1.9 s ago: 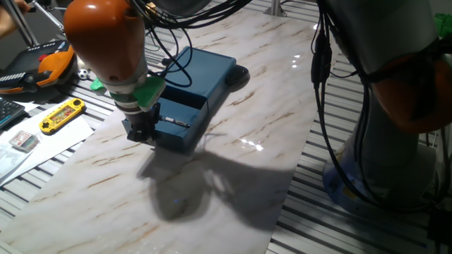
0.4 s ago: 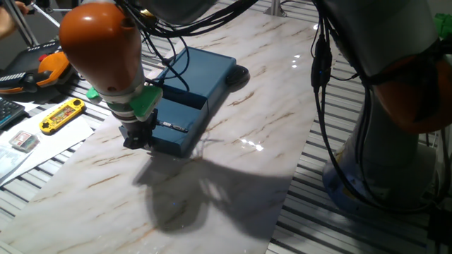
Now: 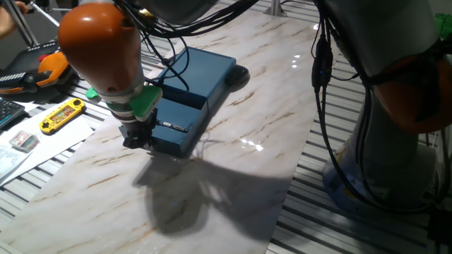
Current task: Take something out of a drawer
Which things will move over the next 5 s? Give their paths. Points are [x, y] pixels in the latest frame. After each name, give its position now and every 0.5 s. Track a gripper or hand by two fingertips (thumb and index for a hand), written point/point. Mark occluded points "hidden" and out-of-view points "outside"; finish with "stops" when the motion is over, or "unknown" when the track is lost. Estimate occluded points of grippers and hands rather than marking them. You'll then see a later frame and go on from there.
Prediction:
human hand: [19, 12]/[23, 6] [16, 9]/[20, 3] [14, 6]/[18, 1] [21, 4]/[26, 1] [37, 7]/[43, 2] [40, 9]/[47, 4] [42, 10]/[48, 6] [42, 11]/[48, 6] [41, 10]/[48, 6] [40, 9]/[47, 5] [32, 5]/[38, 2]
gripper: [146, 142]/[148, 139] [144, 136]/[145, 133] [145, 126]/[150, 119] [152, 122]/[160, 112] [165, 125]/[173, 114] [172, 131]/[180, 119] [172, 131]/[177, 123] [171, 131]/[176, 125] [172, 131]/[175, 126] [173, 129]/[174, 127] [168, 124]/[170, 121]

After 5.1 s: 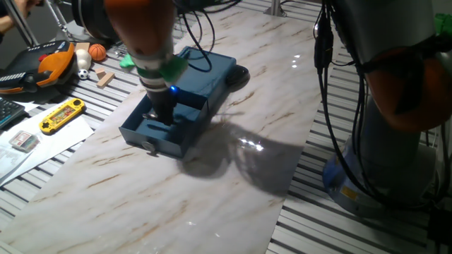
black pen: [161, 121] [150, 113] [143, 123] [142, 135] [143, 146] [145, 155] [147, 158] [151, 161] [153, 161] stops
human hand: [30, 4]/[36, 1] outside outside [14, 6]/[19, 1] [18, 9]/[22, 4] [19, 12]/[24, 7] [20, 14]/[25, 9] [20, 16]/[25, 11] [19, 13]/[23, 8] [17, 9]/[21, 4] outside
gripper: [166, 122]/[168, 120] [153, 115]/[156, 112] [146, 124]/[149, 122] [145, 134]/[148, 131] [146, 145]/[149, 142] [146, 154]/[149, 151] [146, 159]/[149, 156] [145, 162]/[150, 157] [144, 161]/[150, 154] [147, 142]/[147, 142] [150, 117]/[150, 117]

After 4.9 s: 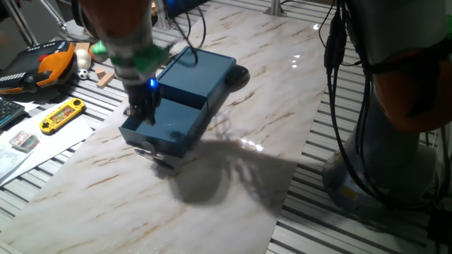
gripper: [150, 121]/[150, 121] [156, 103]/[156, 103] [161, 97]/[161, 97] [164, 94]/[164, 94] [166, 93]/[166, 93] [167, 92]/[167, 92] [168, 92]/[168, 92] [168, 92]/[168, 92] [168, 92]/[168, 92] [170, 82]/[170, 82] [170, 78]/[170, 78]

